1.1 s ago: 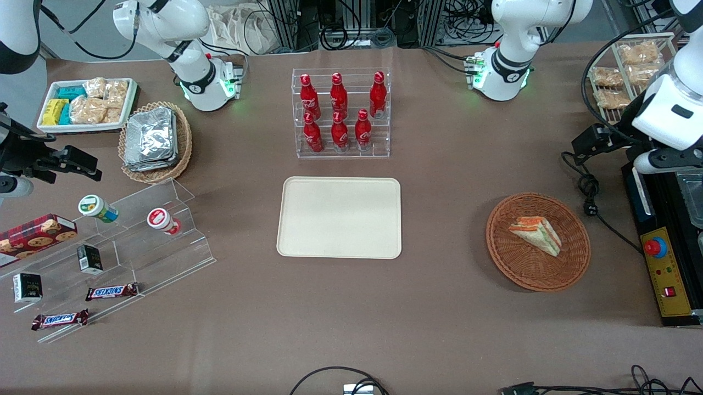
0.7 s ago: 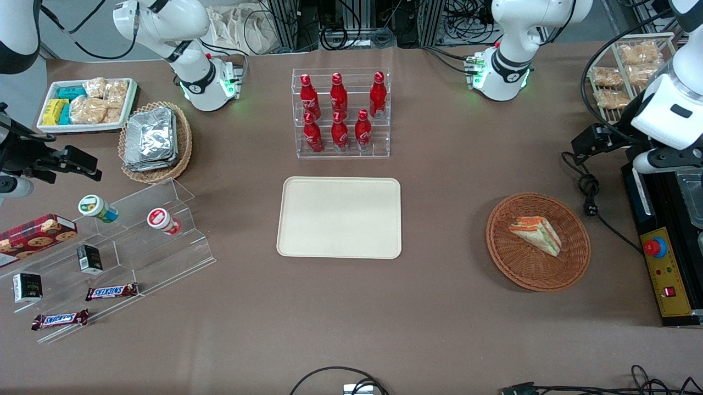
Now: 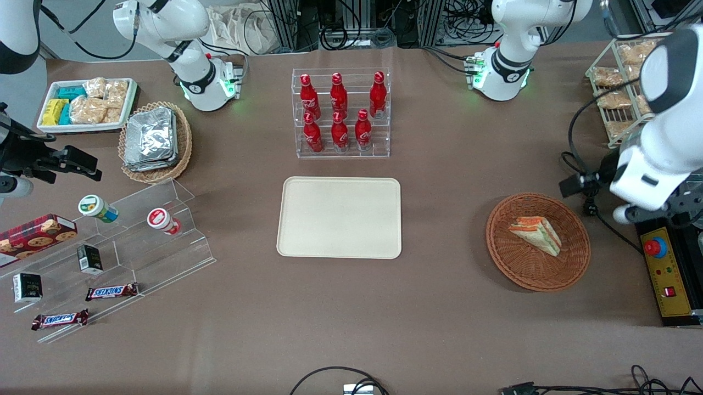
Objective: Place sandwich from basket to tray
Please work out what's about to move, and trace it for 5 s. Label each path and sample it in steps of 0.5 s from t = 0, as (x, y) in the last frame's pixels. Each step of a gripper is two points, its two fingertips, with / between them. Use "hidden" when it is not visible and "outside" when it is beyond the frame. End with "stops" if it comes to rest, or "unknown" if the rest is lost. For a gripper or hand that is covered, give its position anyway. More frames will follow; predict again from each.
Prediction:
wrapped triangular sandwich: (536, 234) (536, 234) (536, 234) (536, 234) (554, 224) (576, 212) (587, 201) (492, 206) (400, 213) (374, 229) (371, 224)
gripper: (565, 192)/(606, 182) (545, 242)/(566, 217) (542, 242)/(556, 216) (535, 241)/(547, 217) (534, 235)/(539, 225) (563, 224)/(567, 219) (585, 188)/(593, 184) (482, 165)/(491, 164) (395, 192)/(402, 192) (368, 215)/(374, 215) (367, 213)/(372, 214)

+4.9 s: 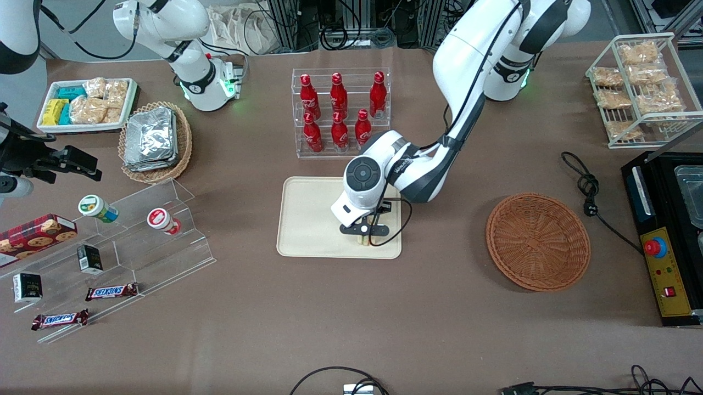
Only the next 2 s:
gripper: (366, 213)/(371, 213) (367, 214)/(377, 214) (356, 216)/(385, 216) (397, 228)/(432, 222) (504, 231)/(545, 225)

